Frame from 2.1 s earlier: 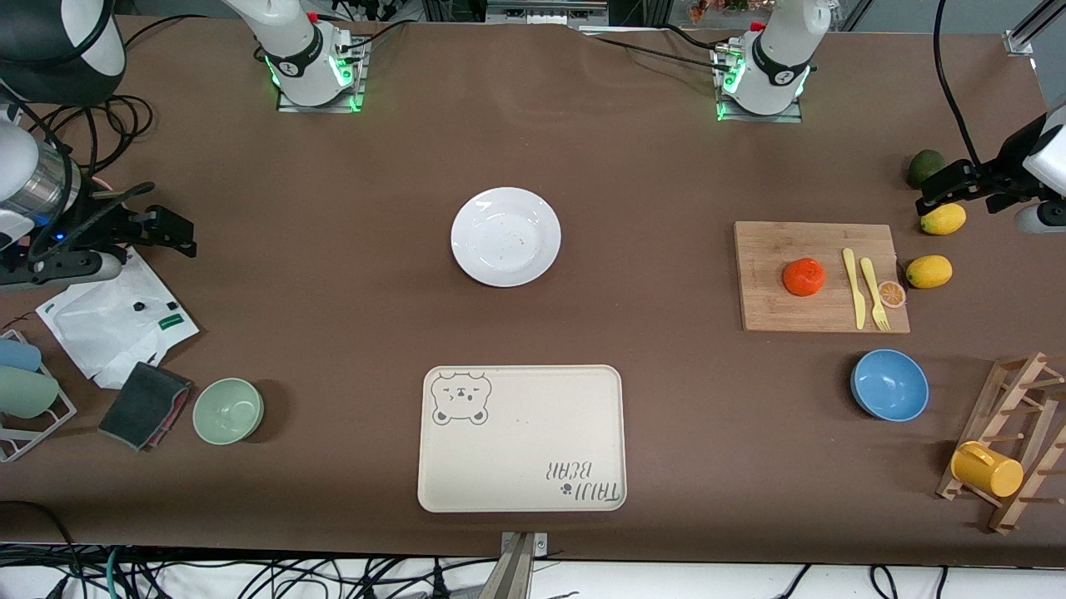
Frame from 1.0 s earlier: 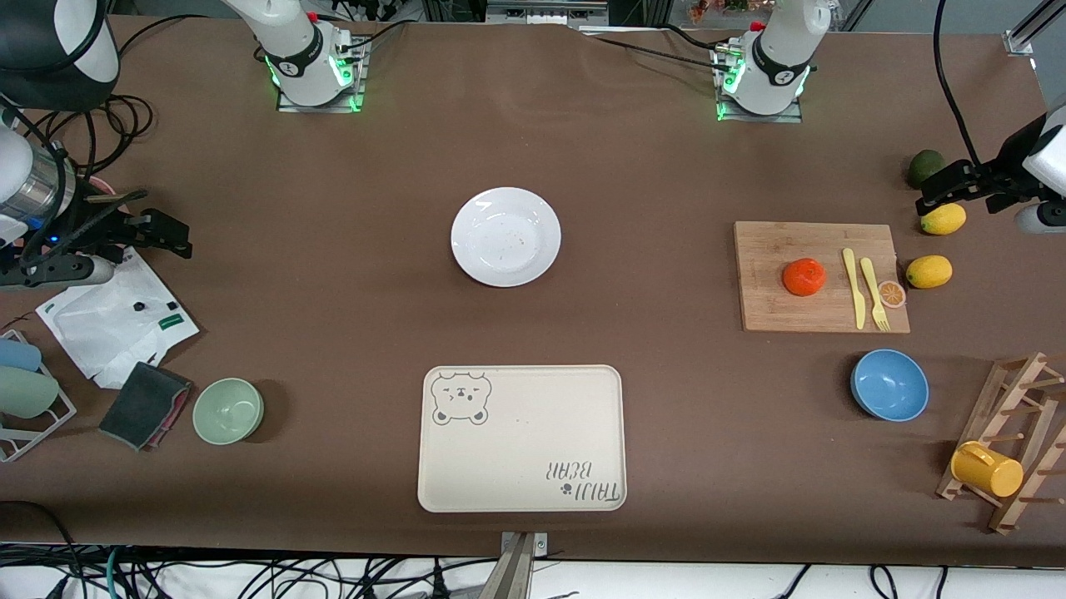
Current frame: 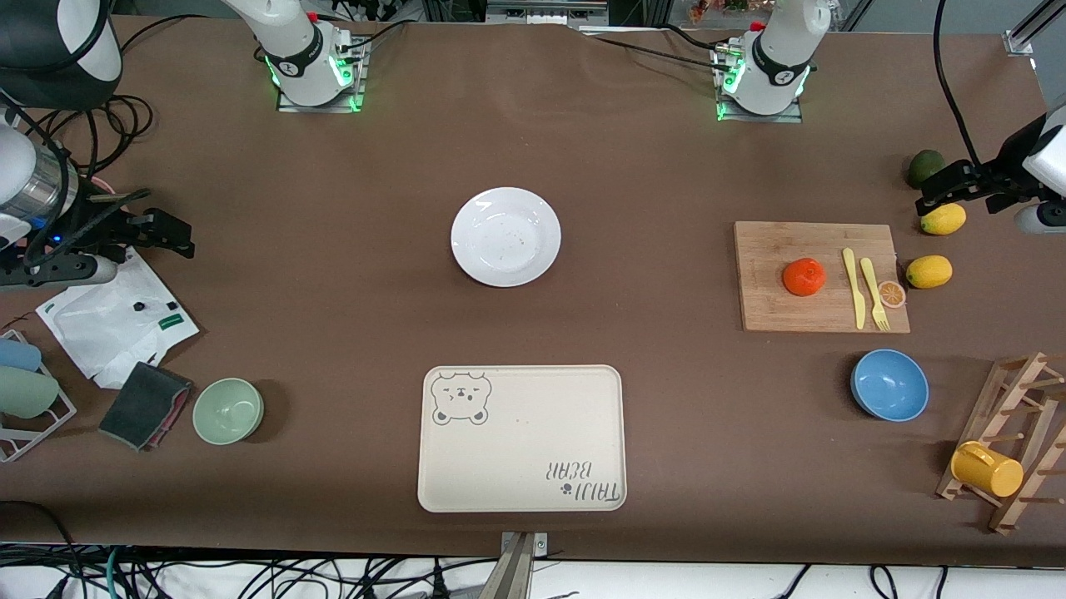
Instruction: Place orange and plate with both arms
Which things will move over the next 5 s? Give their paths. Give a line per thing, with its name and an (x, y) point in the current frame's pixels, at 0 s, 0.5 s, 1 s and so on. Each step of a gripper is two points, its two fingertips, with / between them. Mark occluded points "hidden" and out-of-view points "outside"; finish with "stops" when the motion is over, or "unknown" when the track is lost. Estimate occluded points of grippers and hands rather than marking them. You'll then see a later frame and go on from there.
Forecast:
robot's left gripper: (920, 209)/(986, 207) (920, 209)/(986, 207) (920, 209)/(986, 207) (920, 209)/(985, 207) (911, 210)/(976, 210) (888, 216)/(953, 218) (808, 249)/(864, 258) (786, 271)/(836, 280) (790, 272)/(836, 280) (783, 272)/(828, 281) (787, 277)/(823, 284)

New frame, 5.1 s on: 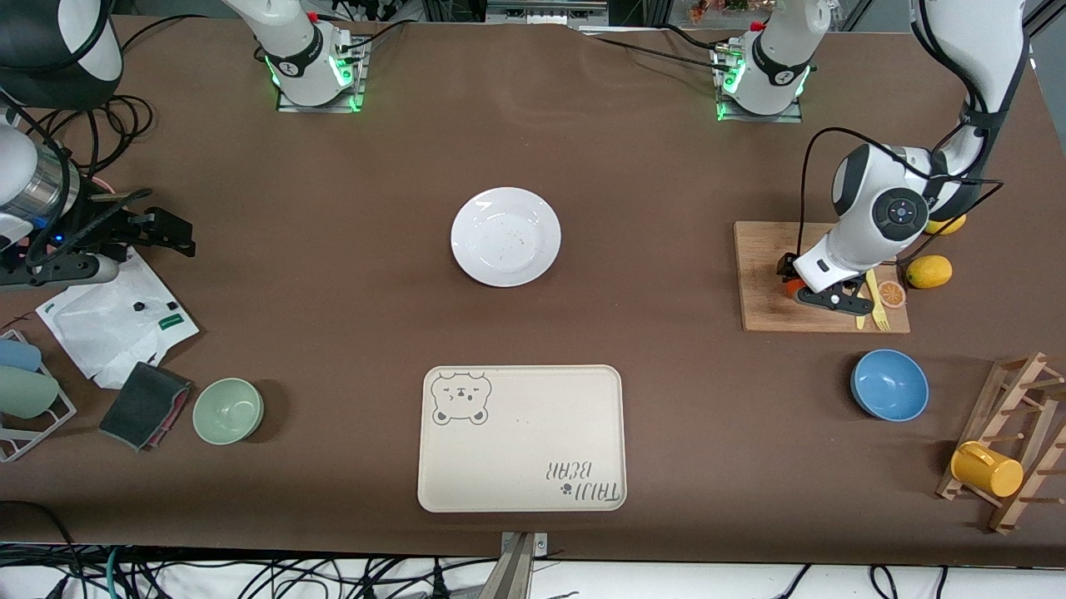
whole orange: (805, 276) (740, 270) (610, 232) (506, 210) (505, 219) (505, 229) stops
robot's left gripper: (786, 278)/(823, 286) (722, 266)/(764, 270) (591, 226)/(631, 223) (488, 207)/(525, 199) (493, 237)/(526, 228) (485, 233)/(524, 222) (499, 263)/(540, 249) (584, 317)/(633, 303) (714, 368)/(766, 365) (752, 342)/(808, 342) (761, 266)/(826, 273)
robot's right gripper: (128, 256)/(190, 251) (128, 256)/(190, 251) (131, 254)/(193, 248) (135, 253)/(197, 247) (134, 252)/(196, 245) (133, 249)/(195, 240) (140, 246)/(201, 235) (219, 253)/(271, 239) (331, 263)/(369, 252) (392, 262)/(427, 252) (410, 269)/(438, 257)

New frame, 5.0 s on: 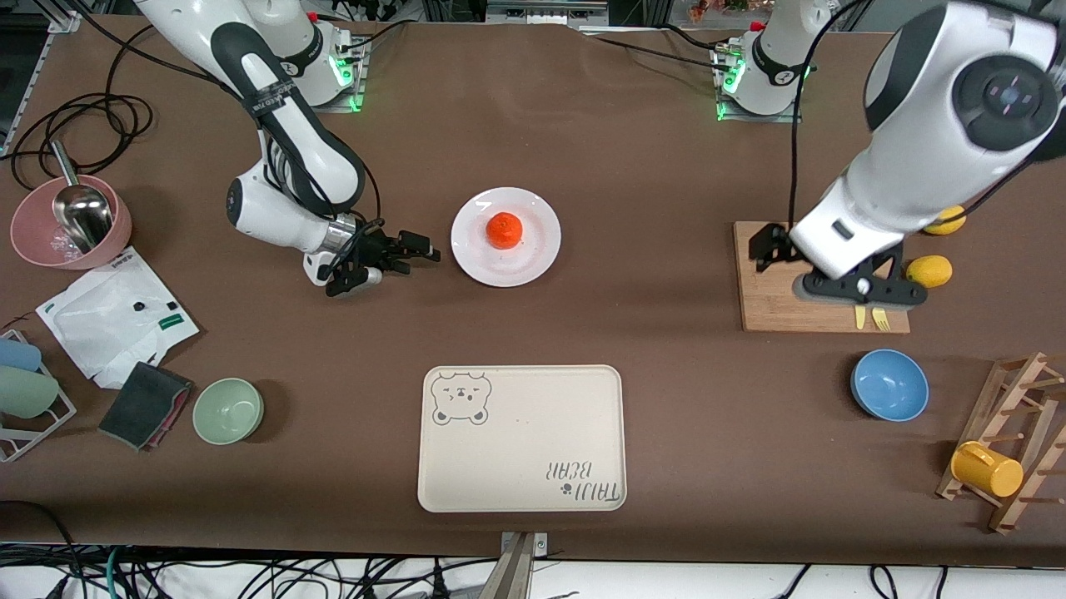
whole orange: (505, 230) (505, 230) (505, 230) (505, 230) (505, 230) (505, 230) (505, 230) (505, 230) (507, 232) (512, 245) (526, 293)
white plate: (506, 236) (506, 236) (506, 236) (506, 236) (506, 236) (506, 236) (506, 236) (507, 237) (508, 238) (513, 252) (526, 300)
robot's left gripper: (762, 265)/(826, 273) (815, 227)/(880, 236) (827, 233)/(892, 240) (836, 236)/(901, 242) (849, 238)/(914, 243) stops
robot's right gripper: (410, 269)/(438, 257) (429, 260)/(452, 250) (435, 251)/(453, 244) (439, 247)/(452, 242) (449, 244)/(461, 239) (452, 243)/(462, 238) (457, 241)/(464, 237) (460, 239)/(464, 238) (463, 238)/(464, 237) (465, 243)/(467, 242) (476, 279)/(477, 279)

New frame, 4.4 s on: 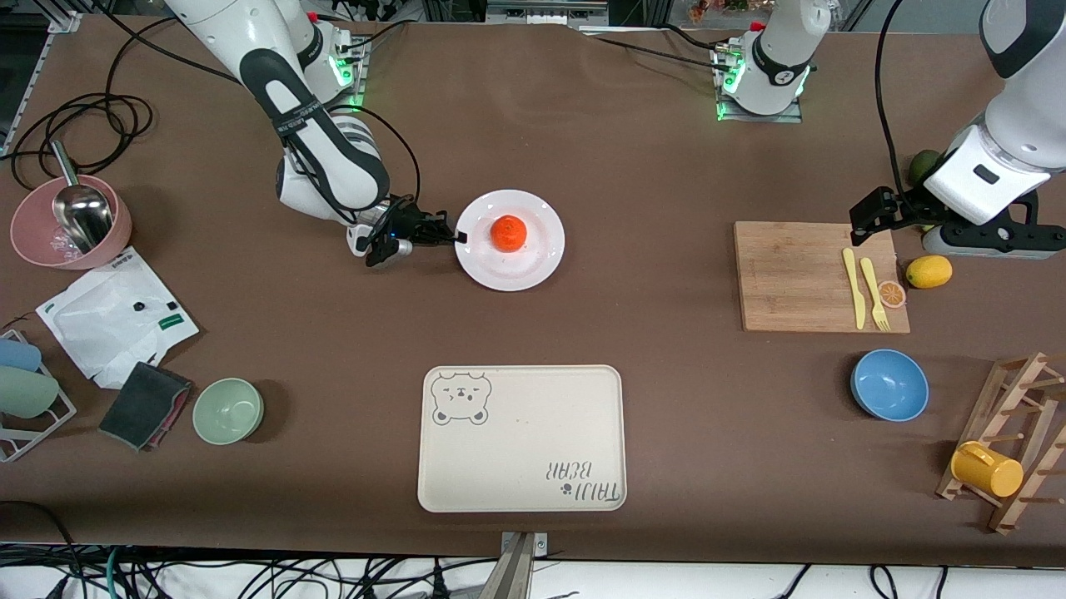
whole orange: (508, 233) (522, 280) (536, 328) (534, 378) (525, 414) (523, 419) stops
white plate: (510, 240) (522, 287) (535, 335) (532, 385) (523, 421) (521, 426) stops
robot's right gripper: (464, 240)/(466, 239) (471, 265)/(472, 264) (488, 320)/(489, 320) (487, 371)/(488, 371) (476, 402)/(477, 402) (475, 408)/(476, 408) (465, 409)/(474, 409) (447, 410)/(470, 404) (418, 400)/(448, 387) (312, 363)/(349, 344) (212, 290)/(265, 273)

